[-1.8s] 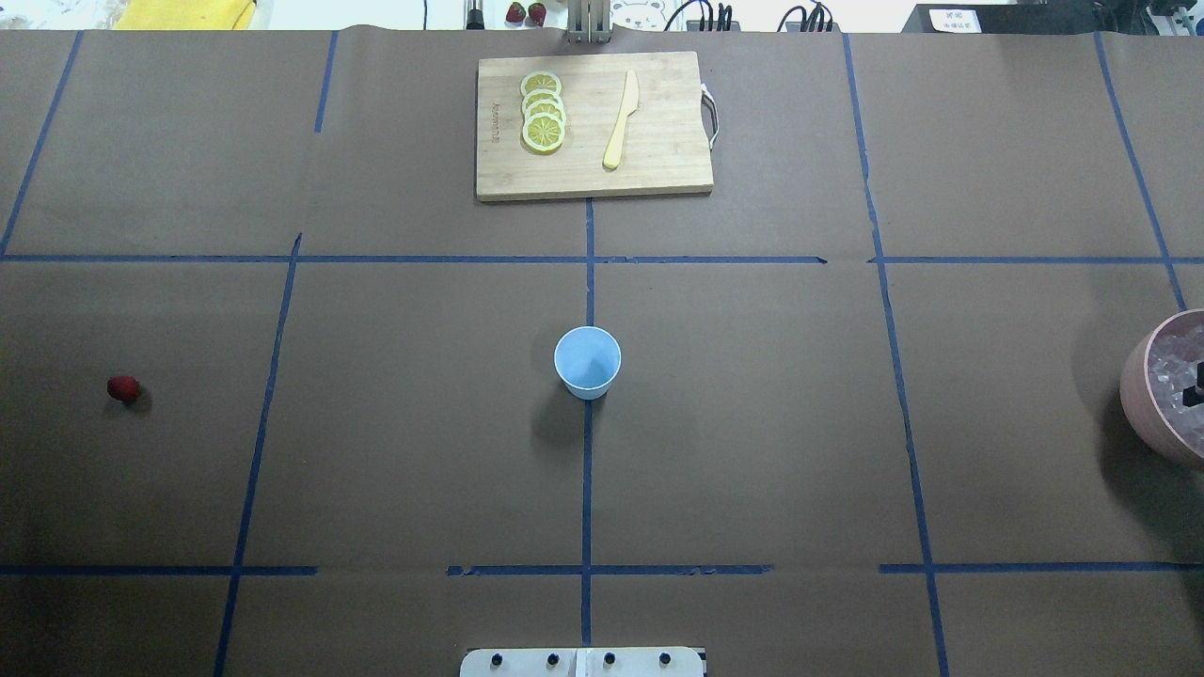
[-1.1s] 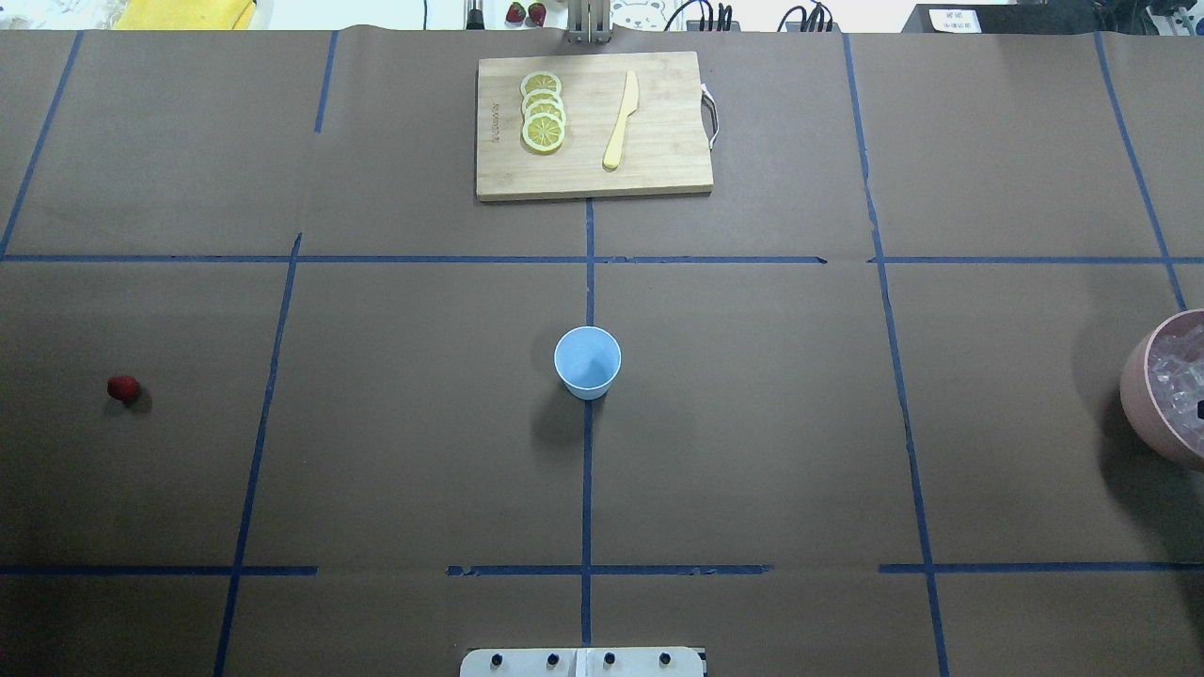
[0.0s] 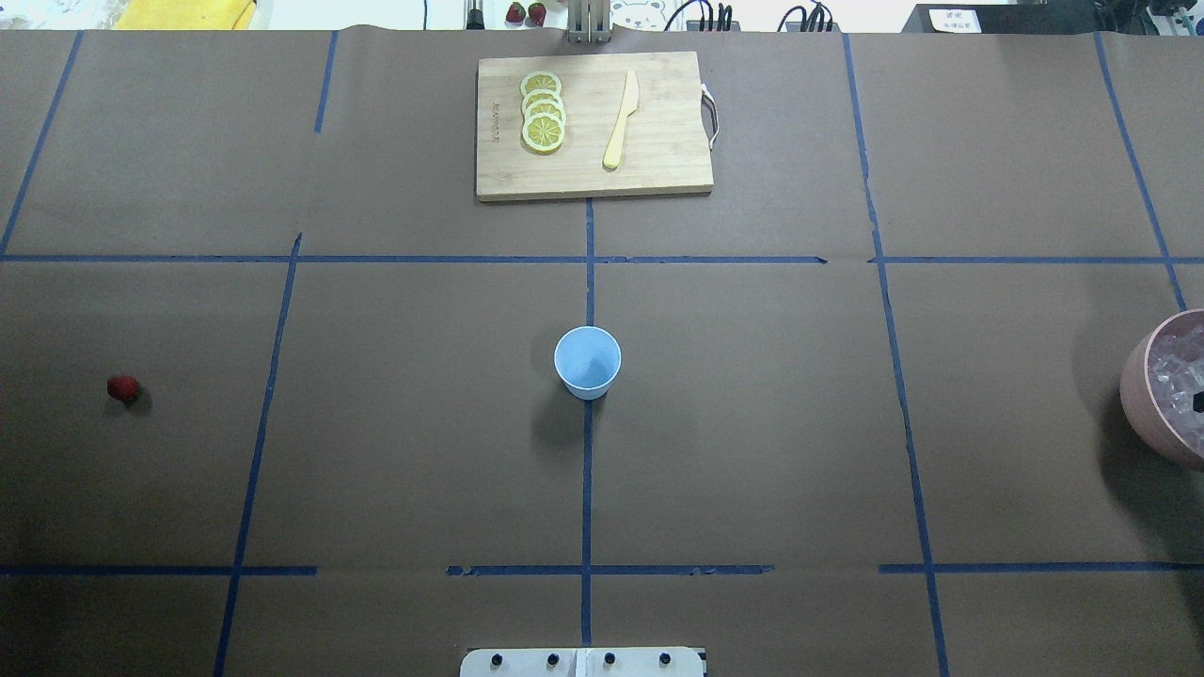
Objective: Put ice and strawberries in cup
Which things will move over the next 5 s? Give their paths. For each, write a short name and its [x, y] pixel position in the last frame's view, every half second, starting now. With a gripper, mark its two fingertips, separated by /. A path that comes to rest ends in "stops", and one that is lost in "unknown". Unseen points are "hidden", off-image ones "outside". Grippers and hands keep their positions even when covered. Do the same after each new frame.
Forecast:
clear ice cube: hidden hidden hidden hidden [1086, 321] [838, 293] [691, 307] [595, 336] [592, 354] [590, 371] [589, 380]
right gripper: outside outside outside outside [1076, 313]/[1096, 326] [825, 290]/[846, 304] [676, 305]/[699, 319] [582, 333]/[605, 346] [572, 338]/[606, 357] [564, 343]/[608, 368] [598, 323]/[650, 354]

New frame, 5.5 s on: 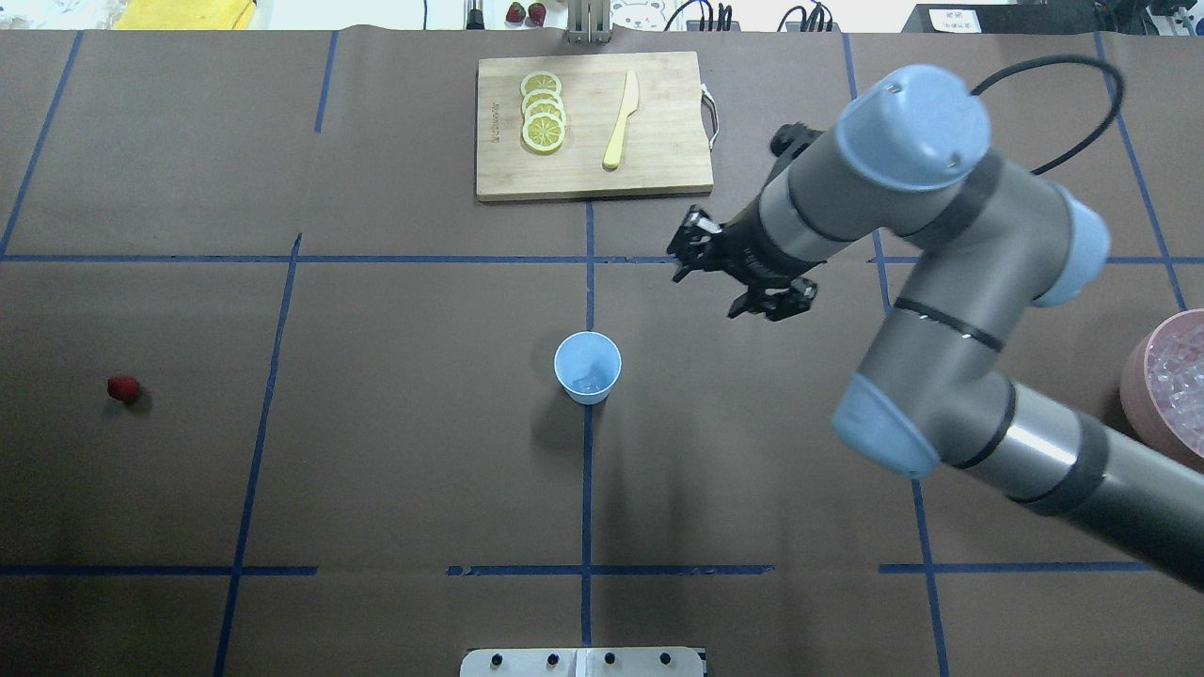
right gripper: [675, 276]/[732, 314] [905, 283]/[965, 306] [1121, 316]/[1185, 318] outside outside outside outside outside outside outside outside

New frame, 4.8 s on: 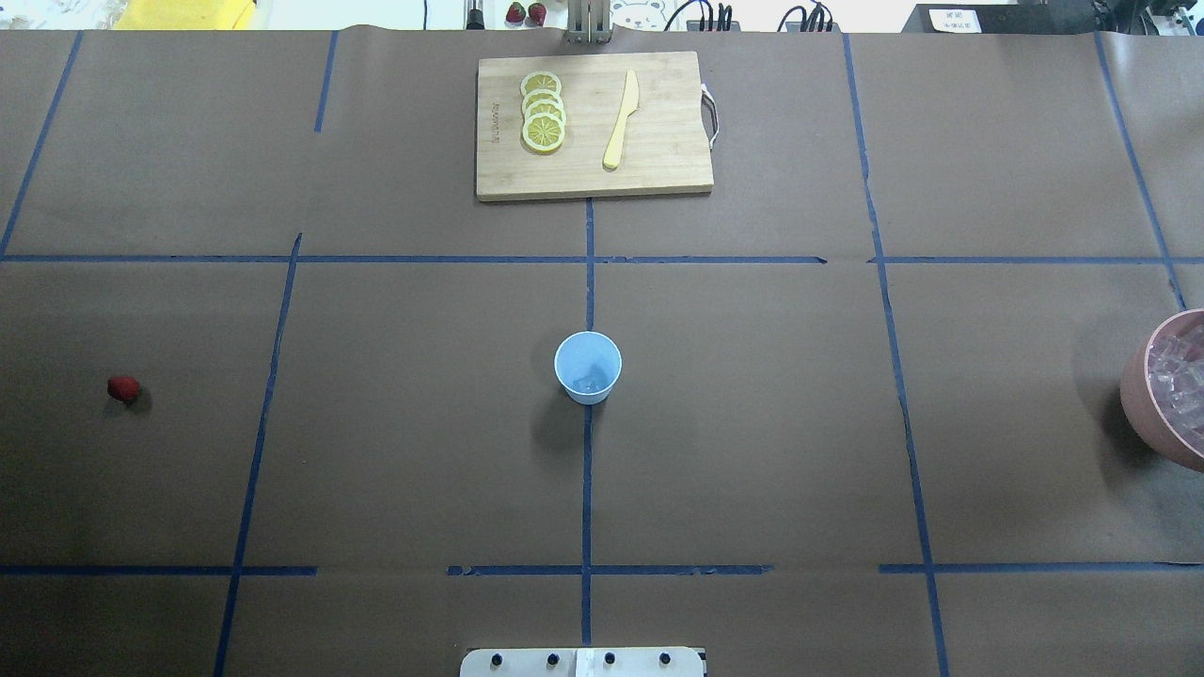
clear ice cube: hidden hidden hidden [1081, 314] [845, 298] [629, 326] [577, 346] [592, 376] stops
right gripper: outside outside outside [1072, 309]/[1087, 318] [832, 297]/[855, 306] [618, 324]/[640, 335] [561, 340]/[588, 352] [548, 339]/[598, 359] [705, 284]/[769, 309] [867, 233]/[944, 260] [1084, 280]/[1150, 293]

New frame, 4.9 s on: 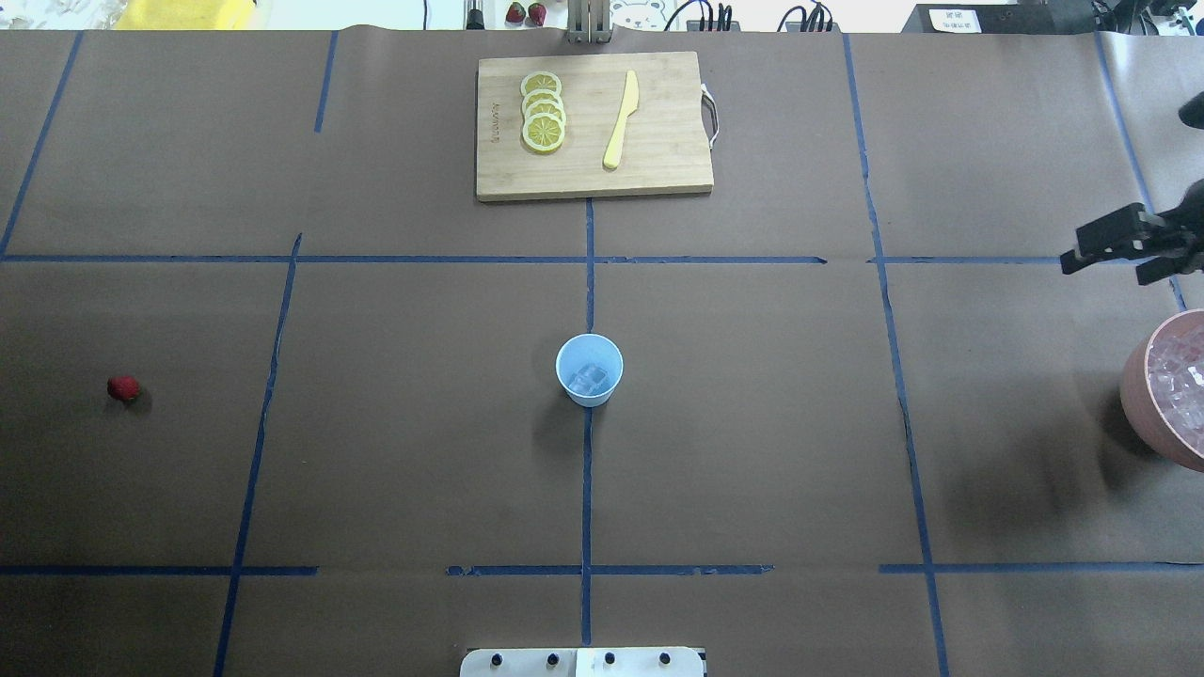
right gripper: [1065, 269]/[1140, 282] [1165, 329]/[1195, 341] [1179, 345]/[1202, 356] [1180, 354]/[1202, 366] [1181, 363]/[1202, 374] [1177, 367]/[1202, 377] [1179, 371]/[1202, 380] [1185, 374]/[1202, 383] [1189, 376]/[1202, 384] outside [1163, 282]/[1185, 290]

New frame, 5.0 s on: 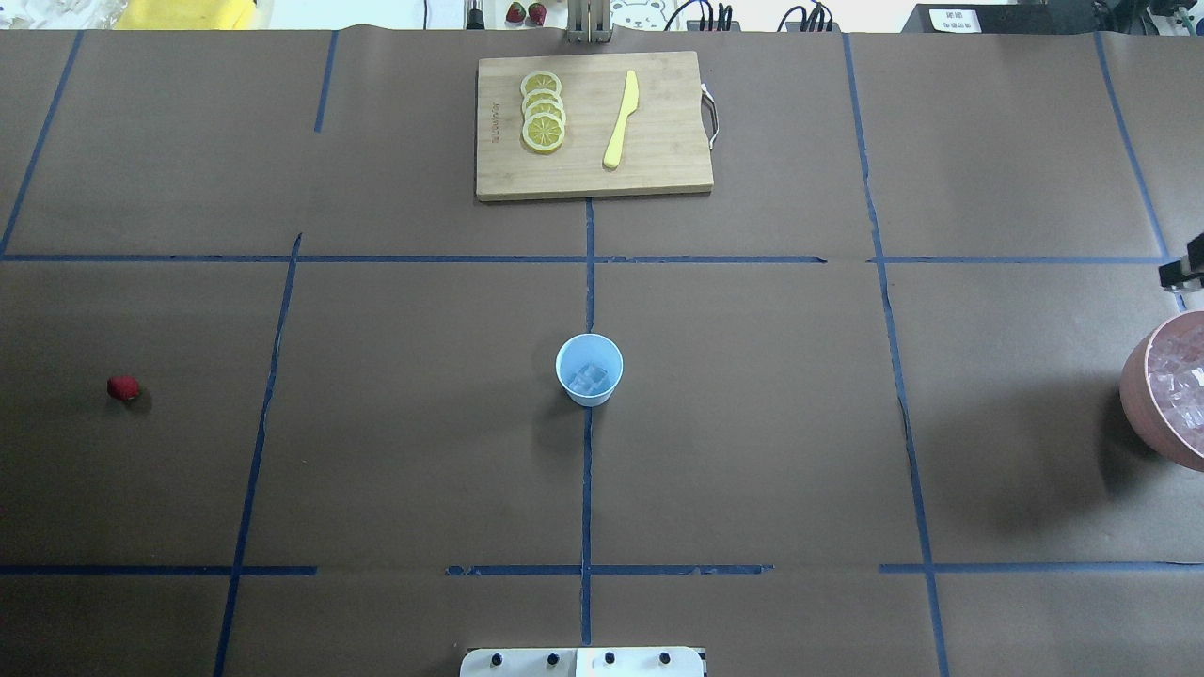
clear ice cube: [1174, 288] [967, 315] [761, 341] [594, 363] [592, 365] stops
right gripper: [1163, 282]/[1185, 290] [955, 308]/[979, 318] [748, 334]/[773, 347] [581, 355]/[607, 370] [577, 351]/[606, 370] [573, 347]/[604, 370] [618, 313]/[660, 341] [685, 263]/[744, 298] [753, 213]/[828, 254] [916, 217]/[993, 247] [1093, 228]/[1170, 246]

